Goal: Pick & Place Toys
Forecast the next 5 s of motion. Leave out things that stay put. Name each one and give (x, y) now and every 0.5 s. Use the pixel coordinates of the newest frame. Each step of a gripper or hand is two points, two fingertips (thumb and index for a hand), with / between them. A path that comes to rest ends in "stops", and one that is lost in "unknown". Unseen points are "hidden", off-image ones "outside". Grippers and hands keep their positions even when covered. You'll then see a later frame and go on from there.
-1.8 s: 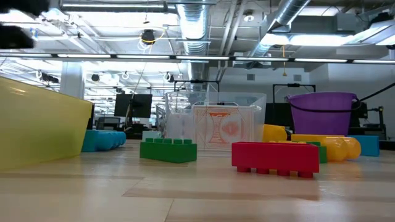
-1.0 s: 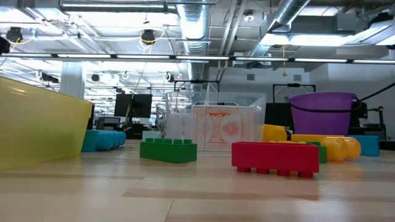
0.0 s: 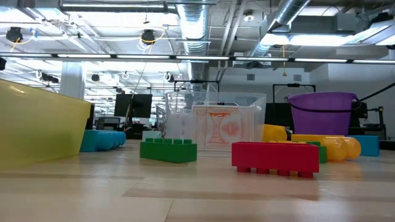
robot's left gripper: outside outside outside outside (5, 108)/(5, 108) (28, 99)/(28, 99) outside outside outside outside (167, 76)/(166, 75)

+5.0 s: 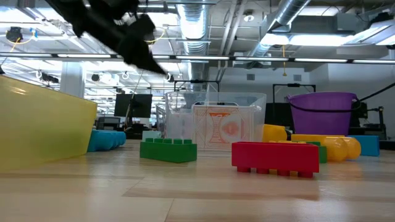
pale mint block: (151, 138) (150, 138) (149, 138) (149, 138) (150, 138) (151, 120) (95, 79) (53, 54) hidden hidden hidden
robot's left gripper: (167, 76)/(166, 75) (163, 127)/(158, 129) (159, 129)/(152, 130) (152, 134)/(145, 135) (154, 134)/(151, 135) (154, 121)/(153, 121) (108, 52)/(103, 49) (32, 51)/(24, 46) outside outside outside

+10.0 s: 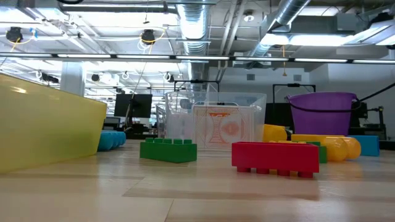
robot's left gripper: outside outside (144, 7)/outside (172, 18)/(178, 2) (157, 4)/outside (205, 81)/(159, 82) (214, 126)/(152, 165) (197, 134)/(141, 156) (189, 135)/(132, 157) (179, 139)/(122, 159) (179, 141)/(110, 158)

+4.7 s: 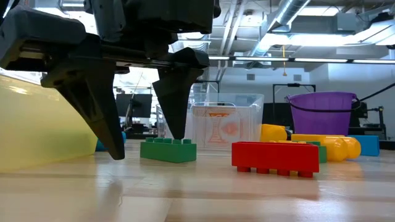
green toy brick: (169, 150) (165, 153) (161, 155) (159, 156) (159, 156) (159, 156) (158, 156) (147, 156) (150, 141) (118, 72) (52, 14)
robot's left gripper: (178, 139)/(123, 159) (173, 142)/(95, 159) (168, 132)/(67, 153) (205, 114)/(146, 132) (194, 142)/(133, 163) (186, 150)/(125, 169) (177, 152)/(114, 170) (167, 155)/(119, 168) (169, 154)/(143, 162) (181, 46)/(157, 37) outside

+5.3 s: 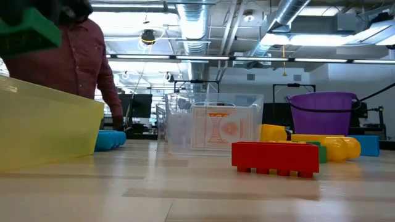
green toy brick: (26, 33) (17, 74) hidden hidden hidden hidden hidden hidden hidden hidden hidden
human hand: (114, 129)/(119, 133) (114, 129)/(119, 134) (119, 128)/(125, 132) (100, 127)/(104, 131) outside outside outside outside outside outside outside
robot's left gripper: (48, 43)/(20, 28) (25, 85)/outside (36, 106)/(15, 100) (39, 119)/(16, 115) (43, 126)/(11, 123) (33, 119)/outside outside outside outside stops
robot's right gripper: outside outside outside outside outside outside outside outside (300, 40)/(294, 33) (336, 102)/(289, 97) (347, 129)/(290, 126)

